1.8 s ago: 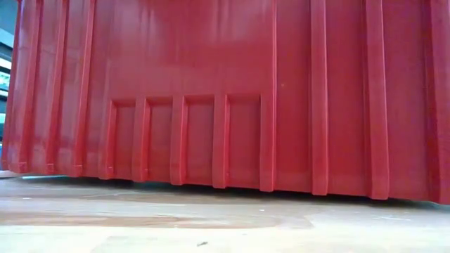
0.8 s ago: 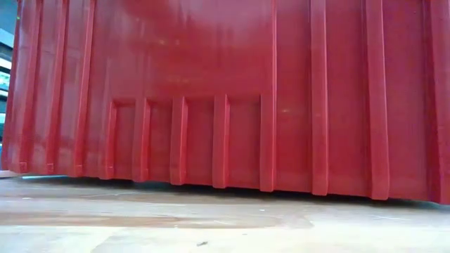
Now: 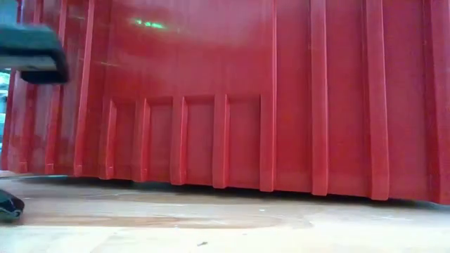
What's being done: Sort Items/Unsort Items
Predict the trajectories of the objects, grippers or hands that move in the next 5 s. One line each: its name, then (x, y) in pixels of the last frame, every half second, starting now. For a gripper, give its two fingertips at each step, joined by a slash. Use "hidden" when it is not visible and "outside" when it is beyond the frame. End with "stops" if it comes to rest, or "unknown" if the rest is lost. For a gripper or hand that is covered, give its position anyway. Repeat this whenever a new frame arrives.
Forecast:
red plastic bin: (229, 90) (235, 90) (236, 90) (236, 90) (236, 90) (236, 90) (236, 90) (236, 90) (232, 90) (222, 90) (216, 90)
left gripper: (60, 62)/(63, 77) (73, 2)/(55, 3) outside outside outside outside outside outside outside outside outside

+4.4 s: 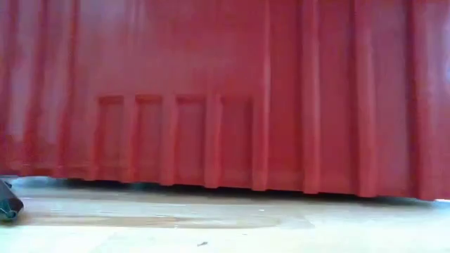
red plastic bin: (224, 90) (217, 90) (211, 89) (211, 89) (211, 89) (208, 88) (200, 85) (208, 86) stops

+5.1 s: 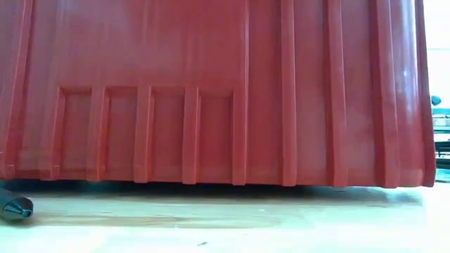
black pen: (11, 204) (11, 204) (11, 204) (9, 205) (7, 207) (4, 210) stops
gray slotted divider: (442, 179) (442, 181) (415, 193) (416, 199) (418, 205) (429, 212) (437, 218) hidden hidden hidden hidden

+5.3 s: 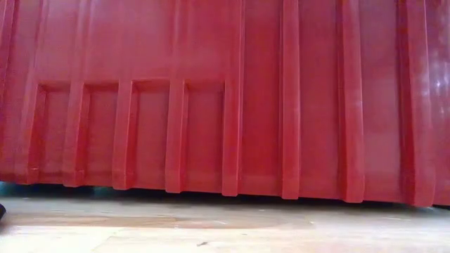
red plastic bin: (214, 87) (214, 87) (214, 87) (214, 87) (214, 87) (214, 87) (219, 88) (223, 88) (223, 88) (219, 85) (206, 79)
black pen: (1, 212) (1, 212) (1, 212) (1, 212) (1, 212) (1, 212) (6, 210) (13, 203) (18, 199) (23, 197) (23, 195)
gray slotted divider: hidden hidden hidden (443, 211) (437, 216) (430, 220) (424, 219) (421, 217) (417, 204) (406, 205) (394, 200)
right gripper: outside outside outside outside outside outside outside outside (305, 9)/(314, 2) (297, 18)/(307, 9) (281, 15)/(292, 5)

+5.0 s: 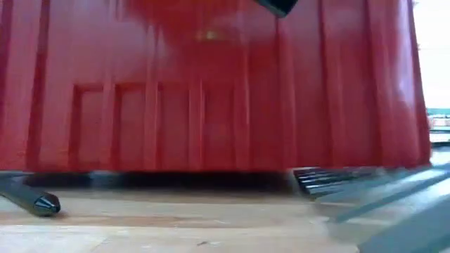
red plastic bin: (206, 79) (191, 86) stops
gray slotted divider: (394, 200) (420, 126) (423, 81) (420, 39) hidden hidden hidden hidden hidden hidden hidden

